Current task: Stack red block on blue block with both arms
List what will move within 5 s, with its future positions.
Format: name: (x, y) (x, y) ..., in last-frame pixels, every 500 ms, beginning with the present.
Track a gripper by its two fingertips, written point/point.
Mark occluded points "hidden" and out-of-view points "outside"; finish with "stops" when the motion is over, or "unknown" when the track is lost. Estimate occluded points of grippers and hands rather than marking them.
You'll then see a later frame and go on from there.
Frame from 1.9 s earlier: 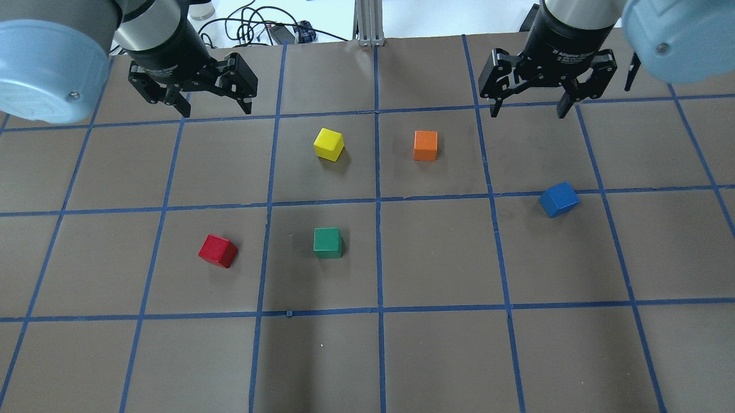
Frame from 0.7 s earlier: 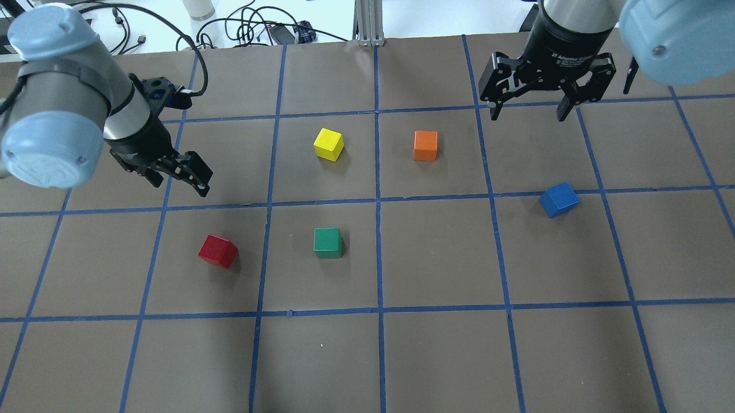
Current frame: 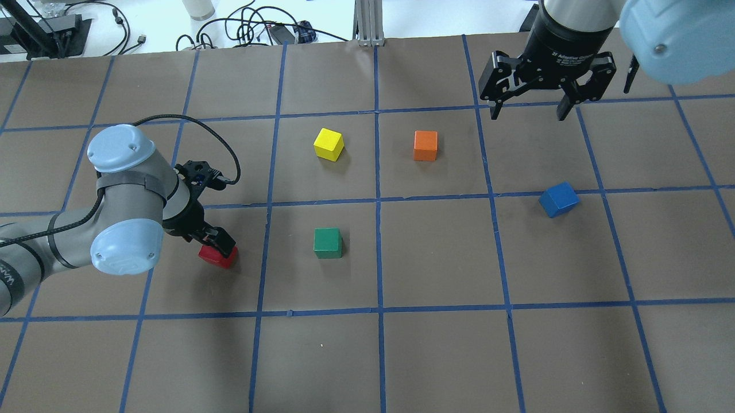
red block: (218, 251) (217, 247) (239, 211) (317, 184) (394, 202) (416, 219) stops
robot's left gripper: (192, 237)/(226, 251) (197, 245)/(223, 254) (214, 208)/(238, 213) (309, 181)/(336, 180) (380, 205)/(406, 202) (403, 225)/(428, 222) (381, 199)/(425, 195) (277, 140)/(324, 136) (193, 129)/(244, 127) (181, 144)/(234, 142) (178, 148)/(232, 146)
robot's right gripper: (496, 114)/(557, 116) (496, 114)/(557, 116) (497, 114)/(557, 116) (502, 115)/(563, 115) (510, 115)/(571, 115) (509, 114)/(571, 114) (508, 116)/(569, 117) (483, 139)/(541, 139) (419, 174)/(469, 170) (402, 191)/(446, 191) (396, 208)/(438, 208)

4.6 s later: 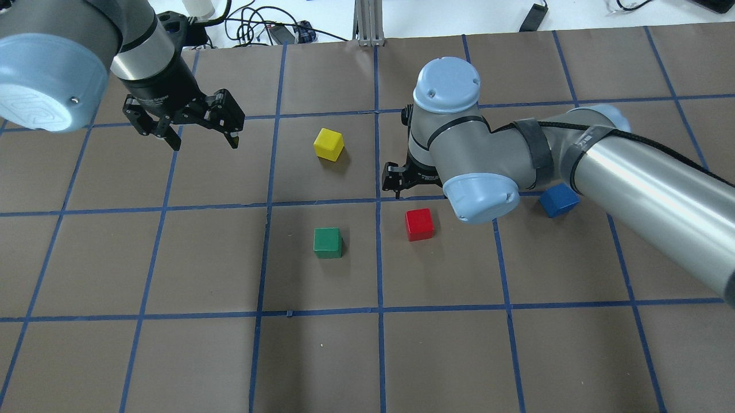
red block: (419, 224) (419, 224) (422, 223) (438, 216) (489, 192) (554, 180) (581, 181) (576, 186) (572, 187) stops
robot's right gripper: (399, 196)/(443, 196) (396, 210)/(438, 210) (402, 224)/(439, 223) (422, 218)/(447, 217) (486, 188)/(513, 184) (566, 178)/(591, 169) (566, 187)/(589, 177) (564, 191)/(586, 181) (559, 193)/(581, 184) stops

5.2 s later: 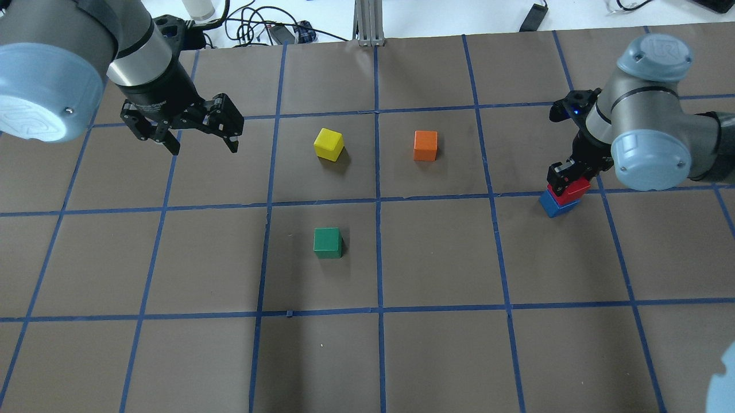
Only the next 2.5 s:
robot's left gripper: (180, 150)/(234, 148) (180, 150)/(234, 148) (179, 148)/(233, 146) (177, 146)/(231, 144) (176, 141)/(231, 139) (172, 134)/(229, 132)
robot's right gripper: (557, 192)/(579, 183) (554, 191)/(590, 177) (567, 155)/(611, 139) (514, 125)/(567, 112) (489, 108)/(548, 101) (485, 106)/(543, 102)

